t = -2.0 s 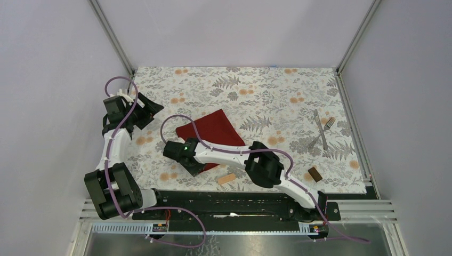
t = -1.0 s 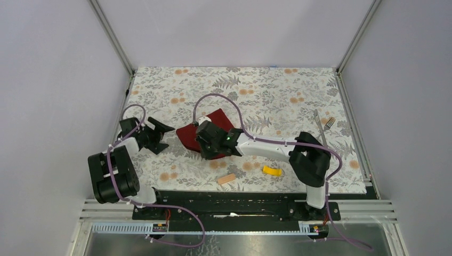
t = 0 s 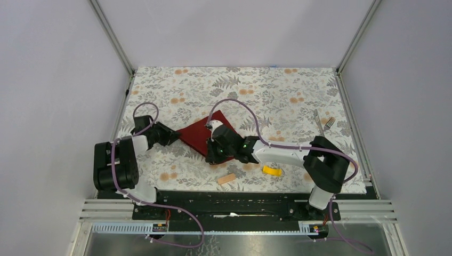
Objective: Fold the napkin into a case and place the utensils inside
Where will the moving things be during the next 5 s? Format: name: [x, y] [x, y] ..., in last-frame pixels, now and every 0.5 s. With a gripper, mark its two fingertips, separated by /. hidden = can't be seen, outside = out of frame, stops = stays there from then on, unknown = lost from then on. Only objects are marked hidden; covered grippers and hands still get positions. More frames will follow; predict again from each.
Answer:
dark red napkin: [213, 136] [217, 139] [218, 139] [219, 139] [220, 138] stops
robot's left gripper: [179, 136]/[180, 134] [190, 124]/[190, 124] [199, 124]/[199, 124] [200, 123]/[201, 122] [204, 122]/[204, 122] [204, 121]/[204, 121] [204, 121]/[204, 121] [205, 122]/[205, 122] [193, 108]/[200, 104] [205, 115]/[205, 115] [208, 115]/[208, 115]
robot's right gripper: [207, 160]/[208, 159] [217, 163]/[218, 163] [222, 160]/[223, 160] [225, 160]/[226, 160] [227, 160]/[228, 160] [225, 149]/[236, 146] [209, 135]/[217, 133] [213, 131]/[213, 131] [215, 129]/[215, 129] stops

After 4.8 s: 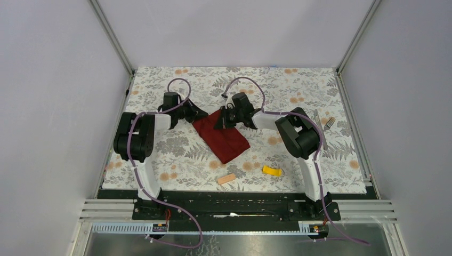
robot's left gripper: [208, 114]/[208, 114] [210, 117]/[210, 117] [210, 117]/[210, 117] [210, 117]/[210, 117] [210, 117]/[210, 117] [210, 117]/[210, 117] [210, 117]/[210, 117] [208, 116]/[211, 112] [201, 114]/[203, 112] [204, 123]/[206, 121] [200, 115]/[208, 111]
robot's right gripper: [215, 128]/[215, 128] [215, 125]/[219, 124] [198, 124]/[203, 123] [198, 132]/[202, 132] [205, 143]/[209, 143] [210, 150]/[213, 151] [218, 160]/[221, 161] [219, 157]/[223, 157] [221, 147]/[225, 148] [223, 153]/[227, 154] [238, 134]/[245, 136]

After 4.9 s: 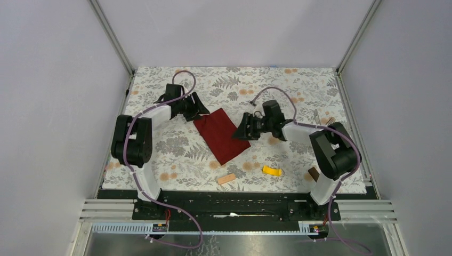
robot's left gripper: [202, 117]/[209, 112] [194, 143]/[199, 140] [197, 134]/[205, 130] [202, 147]/[219, 146] [226, 156]/[238, 159] [229, 157]/[236, 159] [232, 157]/[232, 157] [230, 155]/[230, 155] [230, 156]/[230, 156] [230, 156]/[230, 156] [231, 155]/[241, 158]
robot's right gripper: [232, 137]/[239, 139] [243, 141]/[248, 142] [231, 159]/[235, 160] [253, 141]/[263, 145] [260, 142]/[270, 147] [259, 145]/[268, 150] [255, 144]/[264, 149] [240, 138]/[247, 146] [233, 134]/[237, 140] [233, 132]/[235, 136] [234, 133]/[234, 133]

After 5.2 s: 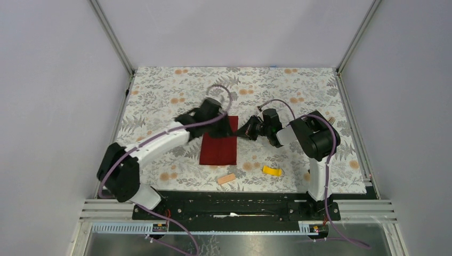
dark red napkin: [220, 139] [225, 137] [229, 133] [229, 133] [226, 134] [224, 133] [221, 133] [219, 133] stops
robot's left gripper: [227, 136]/[233, 135] [222, 127]/[223, 127] [226, 127]/[226, 127] [227, 125]/[227, 125] [225, 127]/[227, 126] [209, 122]/[212, 120] [210, 132]/[212, 130] [211, 132]/[212, 131] [206, 135]/[208, 133] [210, 143]/[217, 139] [218, 146]/[219, 145]
robot's right gripper: [234, 133]/[234, 133] [239, 130]/[239, 130] [243, 126]/[243, 126] [234, 123]/[234, 123] [229, 122]/[229, 122] [227, 124]/[227, 124] [219, 125]/[219, 125] [214, 129]/[214, 129] [211, 130]/[211, 130] [210, 130]/[210, 130] [208, 131]/[214, 132]

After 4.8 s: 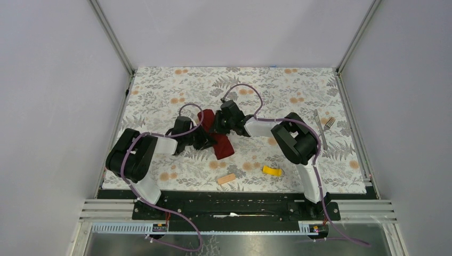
dark red napkin: [215, 134] [218, 137] [219, 138] [219, 138] [219, 139] [219, 139] [219, 139] [220, 139] [223, 139] [226, 139] [227, 139]
robot's left gripper: [216, 144]/[217, 142] [218, 147]/[219, 146] [218, 147]/[219, 146] [218, 147]/[219, 146] [219, 147]/[219, 146] [219, 147]/[219, 146] [216, 148]/[219, 145] [191, 137]/[198, 130] [195, 131]/[200, 127] [204, 123]/[207, 122] [203, 123]/[207, 122]
robot's right gripper: [209, 131]/[211, 131] [203, 124]/[212, 121] [205, 119]/[211, 116] [200, 123]/[206, 120] [202, 124]/[208, 121] [202, 123]/[208, 119] [204, 122]/[204, 122] [206, 123]/[206, 123] [211, 121]/[211, 121] [213, 122]/[213, 122] [215, 121]/[215, 121]

